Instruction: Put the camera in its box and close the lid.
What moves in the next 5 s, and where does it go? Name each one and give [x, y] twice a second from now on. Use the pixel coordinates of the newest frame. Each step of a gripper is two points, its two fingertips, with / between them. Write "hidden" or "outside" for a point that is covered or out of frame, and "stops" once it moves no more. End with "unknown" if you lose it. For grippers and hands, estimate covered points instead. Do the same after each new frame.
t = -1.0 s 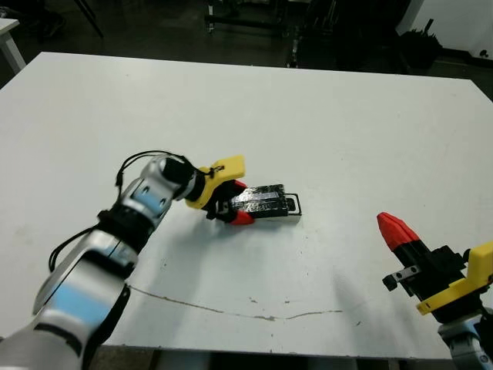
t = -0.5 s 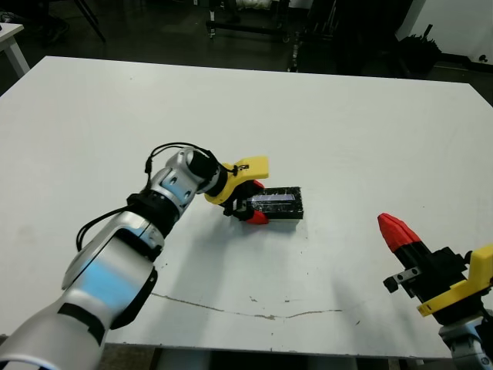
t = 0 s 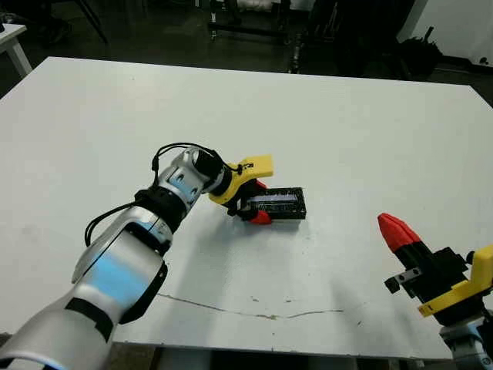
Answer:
left gripper: [268, 189]/[272, 222] [273, 192]/[277, 224] [277, 189]/[281, 223] [276, 186]/[282, 223] [281, 180]/[288, 222] [274, 165]/[288, 205] [269, 146]/[286, 186] [254, 134]/[285, 158] [255, 152]/[284, 163] [271, 190]/[281, 195] [222, 159]/[231, 163]
right gripper: [378, 217]/[383, 214] [378, 216]/[383, 213] [378, 216]/[383, 213] [378, 218]/[383, 214] [378, 218]/[383, 215] [379, 219]/[383, 216] [379, 218]/[384, 215] [379, 216]/[384, 212] [378, 215]/[382, 212] [376, 217]/[381, 214] [385, 207]/[390, 204]

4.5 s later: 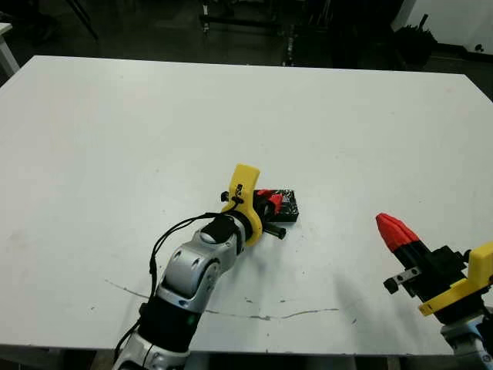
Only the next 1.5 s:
left gripper: [271, 190]/[281, 195] [222, 159]/[231, 163] [174, 128]/[181, 132] [125, 97]/[131, 100]
right gripper: [376, 217]/[381, 214] [385, 207]/[390, 204] [393, 197]/[399, 194] [402, 187]/[408, 184]

